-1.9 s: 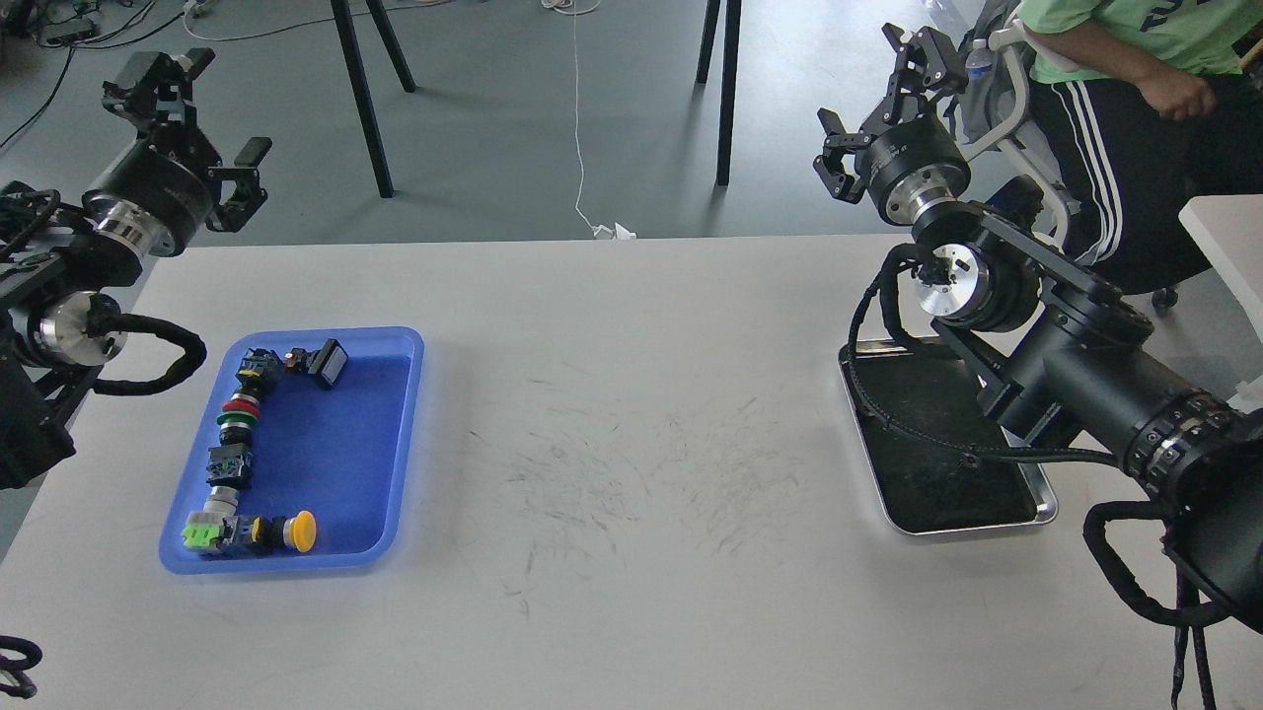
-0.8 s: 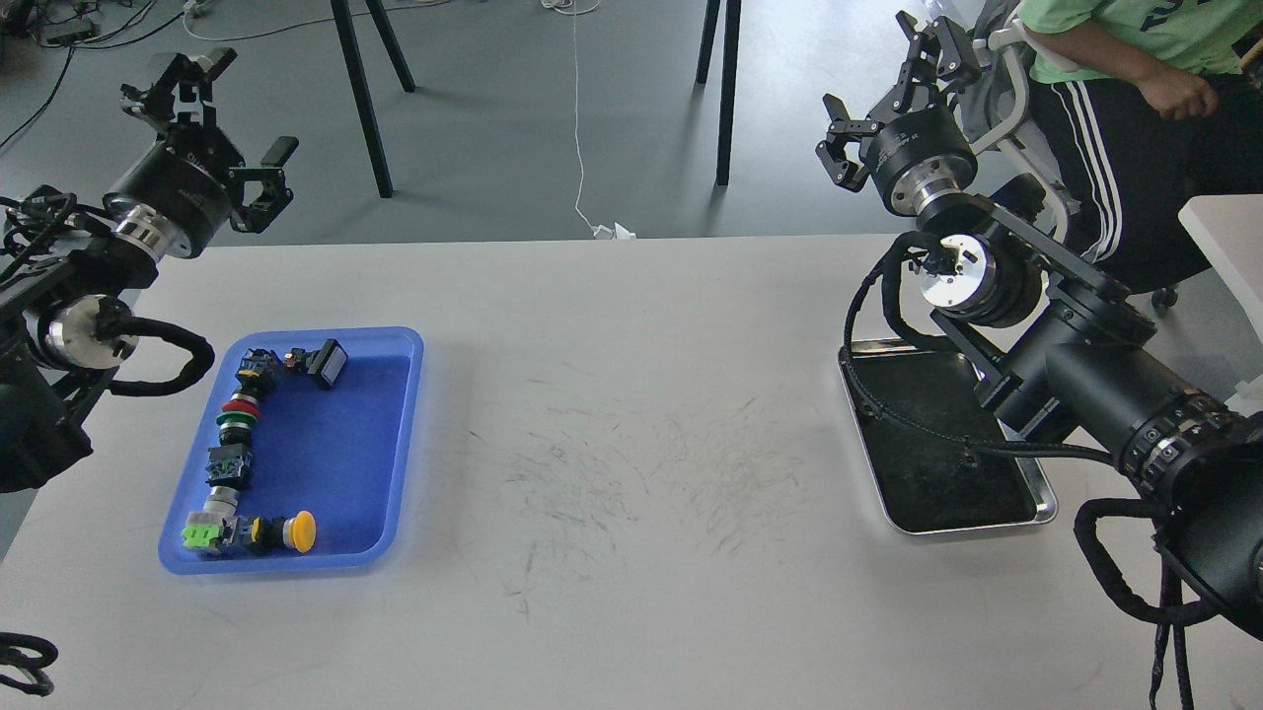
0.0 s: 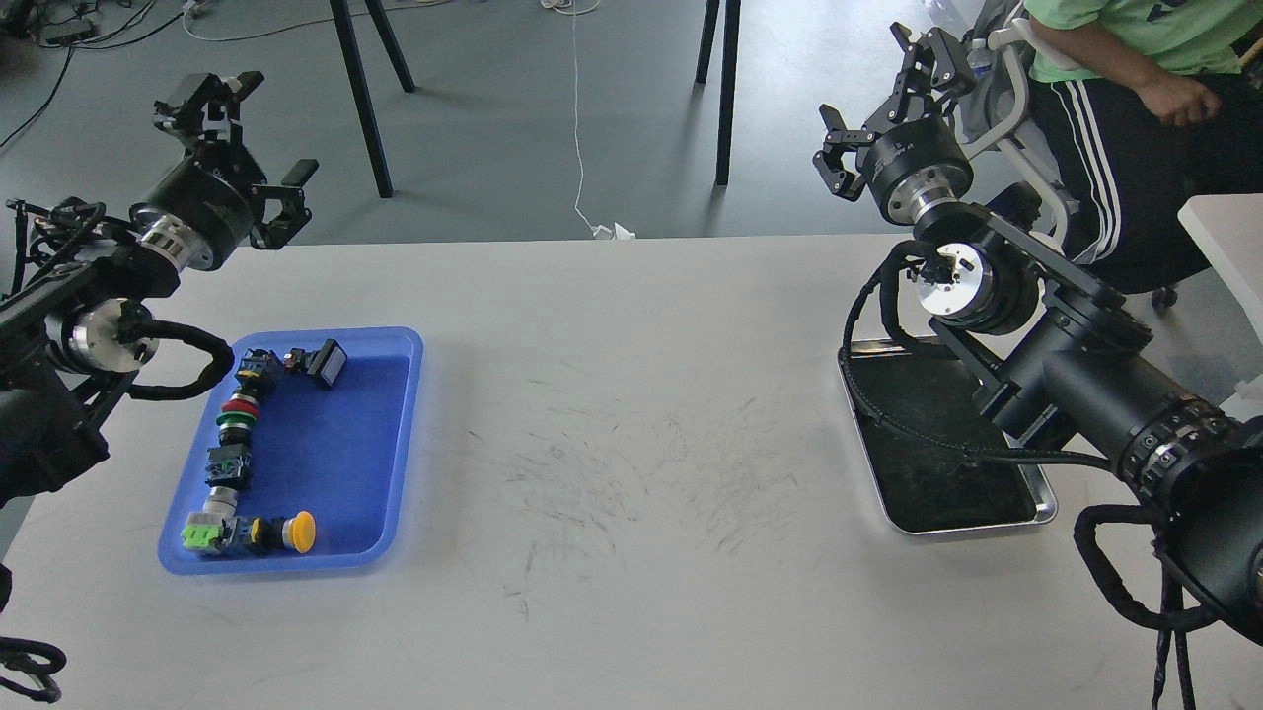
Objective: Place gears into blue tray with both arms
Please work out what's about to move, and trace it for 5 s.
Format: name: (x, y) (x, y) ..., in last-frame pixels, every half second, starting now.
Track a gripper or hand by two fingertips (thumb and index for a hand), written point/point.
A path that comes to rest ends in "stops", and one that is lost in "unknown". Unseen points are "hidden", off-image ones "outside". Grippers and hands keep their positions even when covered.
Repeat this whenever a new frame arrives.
human hand on the left: (1212, 95)/(1206, 114) (1157, 83)/(1147, 109) (1149, 87)/(1136, 112) (1141, 92)/(1125, 116) (1167, 114)/(1149, 139) (1238, 169)/(1221, 193) (1258, 182)/(1240, 205) (1259, 183)/(1241, 205) (1256, 181)/(1239, 202) (1249, 174)/(1231, 199) (1237, 167)/(1220, 192)
robot's left gripper: (252, 79)/(307, 158) (221, 61)/(289, 139) (229, 82)/(293, 159) (219, 78)/(284, 154) (222, 82)/(286, 158) (240, 95)/(299, 171) (241, 89)/(299, 166) (241, 81)/(298, 159) (250, 82)/(307, 159) (244, 83)/(302, 160) (249, 92)/(306, 168)
robot's right gripper: (898, 31)/(832, 105) (897, 31)/(831, 105) (897, 36)/(831, 109) (891, 38)/(826, 111) (891, 39)/(825, 112) (888, 40)/(823, 113) (872, 74)/(843, 157) (841, 166)/(875, 233) (861, 234)/(916, 272) (895, 353)/(957, 324) (887, 424)/(927, 370)

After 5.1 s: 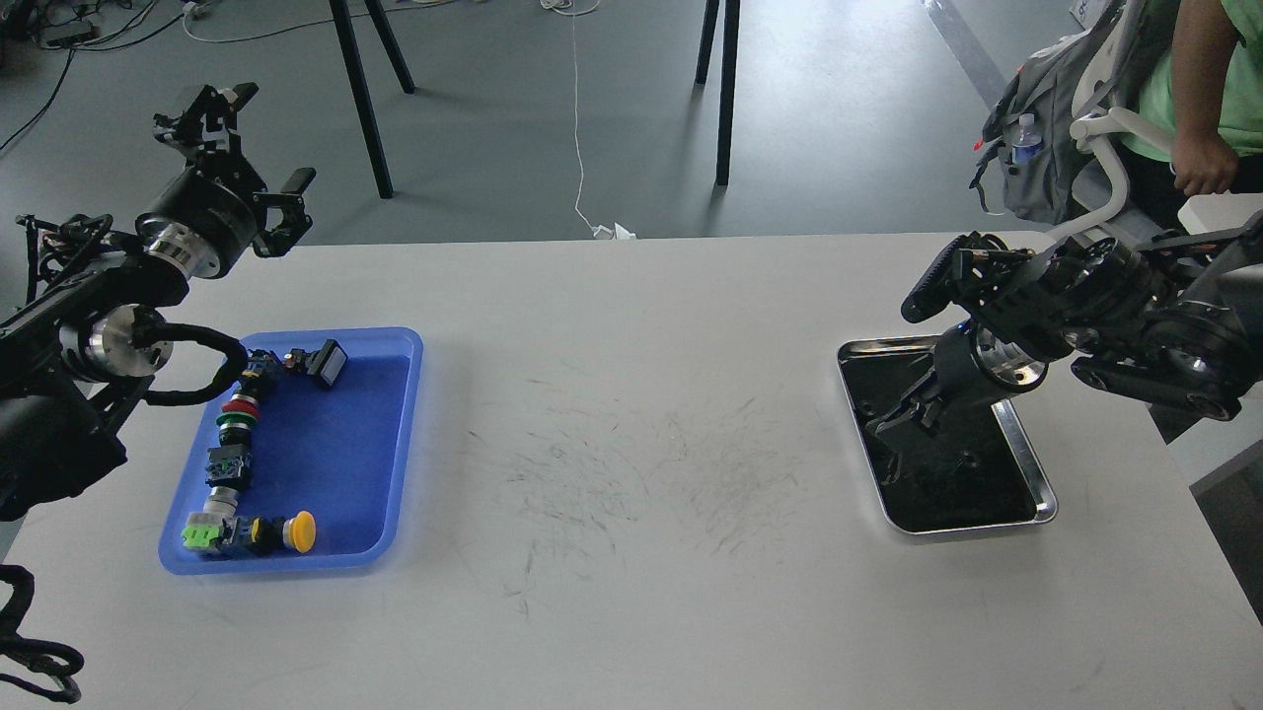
human hand on the left: (1235, 166)/(1218, 191) (1218, 150)/(1200, 178) (1214, 146)/(1198, 176) (1200, 140)/(1184, 164) (1198, 138)/(1182, 163) (1196, 136)/(1180, 162) (1198, 138)/(1182, 162) (1196, 138)/(1180, 162) (1195, 136)/(1179, 160) (1197, 138)/(1181, 161) (1162, 146)/(1132, 184)
robot's left gripper: (248, 92)/(305, 168) (247, 92)/(304, 169) (240, 91)/(298, 168) (242, 93)/(299, 169) (237, 92)/(294, 168) (242, 94)/(298, 170) (241, 102)/(296, 178) (241, 104)/(296, 180) (238, 105)/(294, 181) (236, 108)/(292, 183) (236, 116)/(291, 191)
robot's right gripper: (882, 431)/(920, 377) (891, 444)/(913, 386) (855, 444)/(871, 386) (845, 433)/(864, 377) (816, 391)/(840, 337) (855, 409)/(872, 354) (882, 434)/(895, 383) (872, 436)/(886, 387) (863, 434)/(877, 386) stops

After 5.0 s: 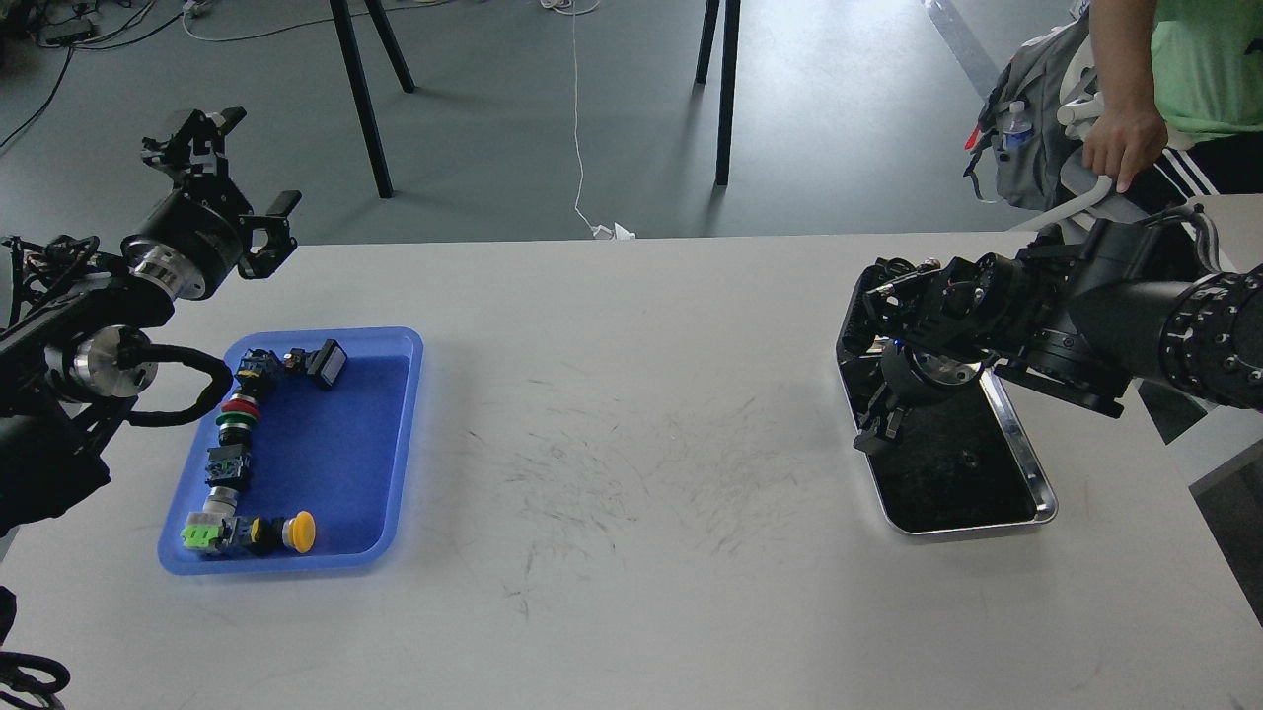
small black gear: (886, 454) (886, 454) (886, 454) (880, 441) (872, 423) (865, 405) (750, 333) (644, 331) (562, 379) (559, 438) (560, 468)
human hand on the left: (1160, 146)/(1129, 185) (1145, 164)/(1111, 207) (1227, 44)/(1225, 72) (1201, 82)/(1196, 108) (1179, 110)/(1173, 135) (1157, 138)/(1149, 161) (1187, 148)/(1180, 171) (1222, 154)/(1216, 177) stops
robot's left gripper: (236, 116)/(291, 191) (237, 119)/(292, 193) (236, 119)/(291, 193) (236, 119)/(291, 193) (236, 119)/(292, 193) (239, 120)/(294, 195) (220, 113)/(276, 189) (183, 105)/(242, 182) (175, 110)/(235, 187) (165, 108)/(226, 185) (159, 110)/(220, 187)
robot's right gripper: (863, 427)/(875, 389) (875, 426)/(885, 393) (877, 427)/(885, 401) (861, 406)/(871, 377) (855, 405)/(861, 387) (858, 376)/(859, 374) (757, 308)/(758, 307) (648, 317)/(648, 317) (565, 376)/(565, 375) (562, 439)/(562, 438) (559, 483)/(575, 453)

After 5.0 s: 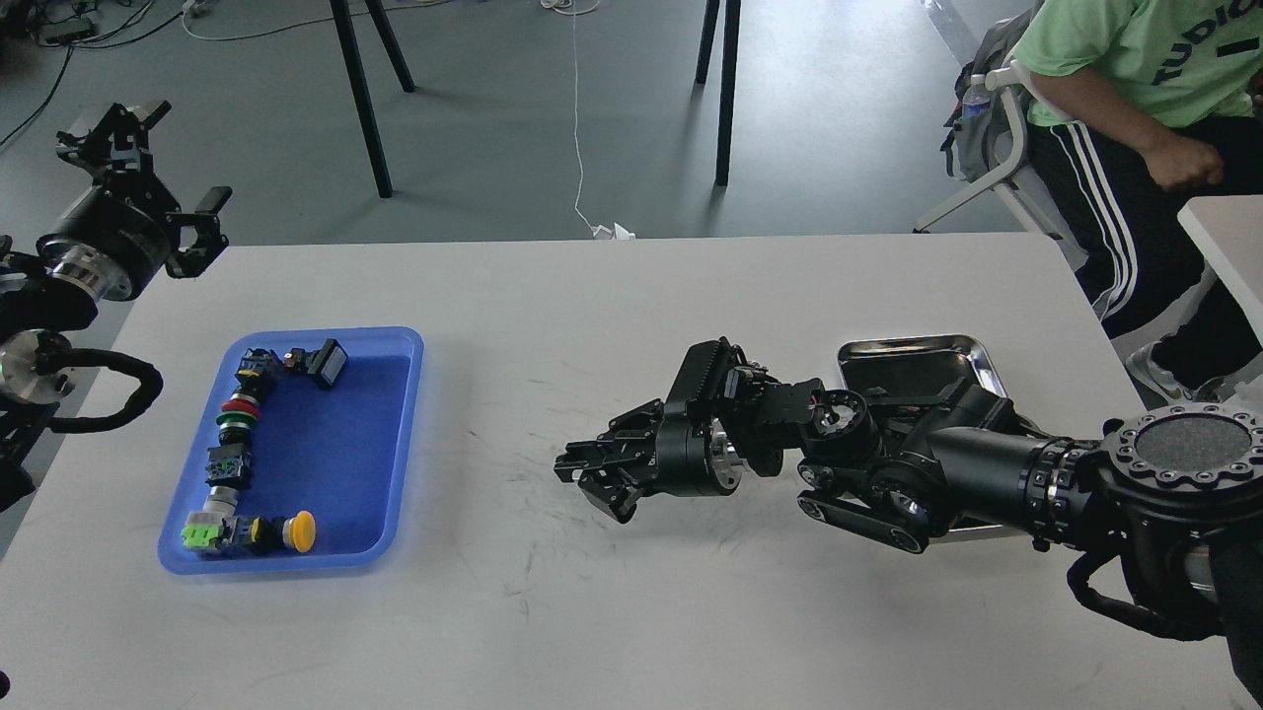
small black gear: (560, 469) (545, 457) (539, 441) (537, 426) (537, 426) (537, 426) (537, 426) (537, 426) (537, 426) hidden hidden
robot's left gripper: (159, 110)/(220, 187) (118, 92)/(192, 169) (104, 102)/(180, 179) (102, 64)/(182, 145) (376, 111)/(387, 188) (430, 173)/(421, 234) (510, 271)/(474, 301) (608, 387)/(560, 373) (630, 394)/(581, 366) (595, 404)/(547, 378) (577, 427)/(535, 403)
robot's right gripper: (559, 484)/(575, 453) (557, 484)/(577, 448) (530, 347)/(573, 318) (588, 112)/(634, 124) outside/(681, 28) outside outside/(806, 20) (843, 4)/(827, 80) (892, 50)/(869, 122) (903, 116)/(873, 183) (908, 122)/(878, 189)

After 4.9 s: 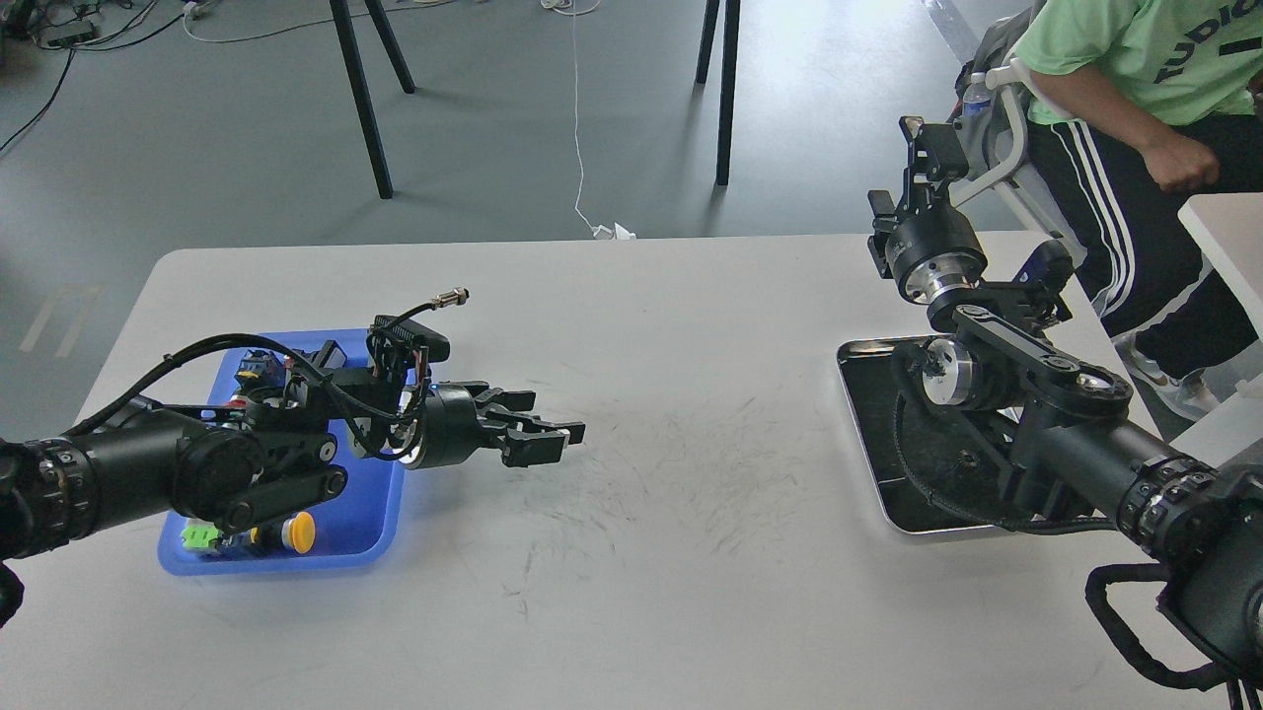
small black gear: hidden (537, 426) (537, 426) (537, 426) (537, 426) (537, 426) (537, 426) (537, 426) (534, 422) (500, 393) (391, 344)
robot's left gripper: (579, 428)/(537, 403) (557, 431)/(517, 406) (548, 419)/(509, 387) (582, 434)/(546, 394) (555, 431)/(522, 397) (549, 438)/(521, 410) (548, 437)/(524, 414) (550, 438)/(532, 421) (541, 434)/(529, 423) (513, 394)/(501, 384) (395, 347)/(381, 337)

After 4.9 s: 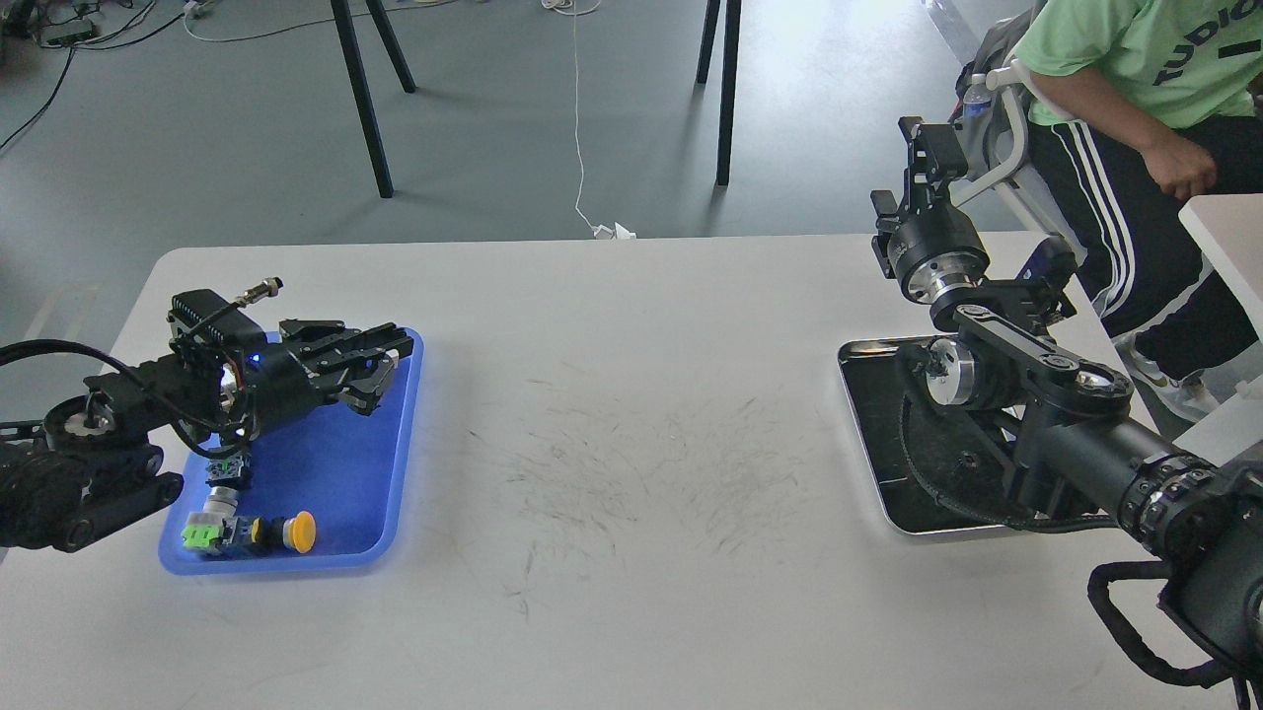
small black gear: (403, 339) (334, 369) (326, 392) (347, 406) stops
human hand on the left: (1212, 160)/(1204, 185) (1212, 160)/(1204, 185) (1210, 162)/(1202, 187) (1210, 162)/(1202, 187) (1212, 162)/(1204, 185) (1218, 160)/(1208, 185) (1209, 147)/(1199, 172) (1195, 134)/(1185, 158) (1182, 118)/(1173, 142) (1171, 101)/(1161, 126) (1168, 95)/(1158, 118)
robot's left gripper: (411, 345)/(397, 335) (340, 379)/(324, 370) (332, 397)/(314, 387) (330, 402)/(293, 382) (283, 299)/(234, 301) (209, 163)/(190, 220) (213, 152)/(227, 222) (249, 141)/(293, 214) (294, 146)/(338, 218) (309, 158)/(351, 228) (308, 153)/(351, 224)
robot's right gripper: (909, 122)/(882, 189) (905, 122)/(879, 188) (901, 120)/(875, 187) (899, 121)/(874, 188) (872, 110)/(852, 178) (824, 102)/(821, 173) (789, 246)/(832, 291) (821, 359)/(879, 341) (888, 472)/(928, 417) (1007, 470)/(1047, 411) (985, 472)/(1021, 413)

